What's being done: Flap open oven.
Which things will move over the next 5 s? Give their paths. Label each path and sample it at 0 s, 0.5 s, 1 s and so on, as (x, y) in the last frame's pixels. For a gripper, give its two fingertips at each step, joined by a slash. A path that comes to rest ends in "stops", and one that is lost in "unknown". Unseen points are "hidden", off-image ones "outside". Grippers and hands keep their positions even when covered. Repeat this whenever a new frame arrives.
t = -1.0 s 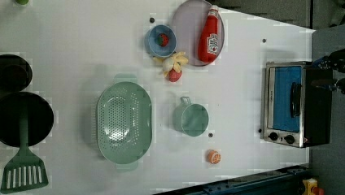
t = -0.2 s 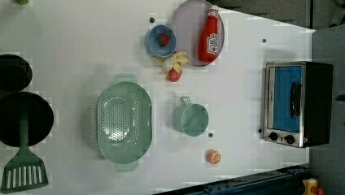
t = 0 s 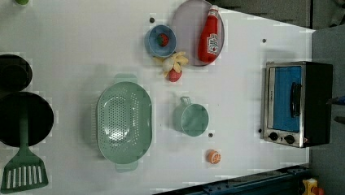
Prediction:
blue oven door with black handle: (286, 99) (286, 99) (286, 99) (286, 99) (286, 99) (286, 99) (286, 99) (282, 99) (276, 99) (267, 99) (259, 98)
robot gripper: (327, 102)/(334, 119) (324, 109)/(325, 114) (326, 108)/(328, 112) (317, 104)/(319, 106) (304, 104)/(306, 106) (297, 102)/(299, 104) (295, 102)/(297, 104) (283, 101)/(285, 103) (271, 100)/(273, 102) (258, 100)/(260, 102) (245, 100)/(247, 102)

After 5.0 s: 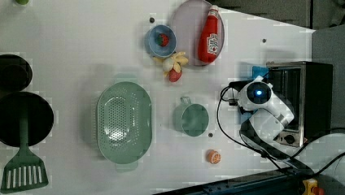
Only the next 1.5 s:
robot gripper: (244, 100)/(246, 102) (255, 97)/(257, 99) (286, 99)/(288, 101) (317, 101)/(318, 104)

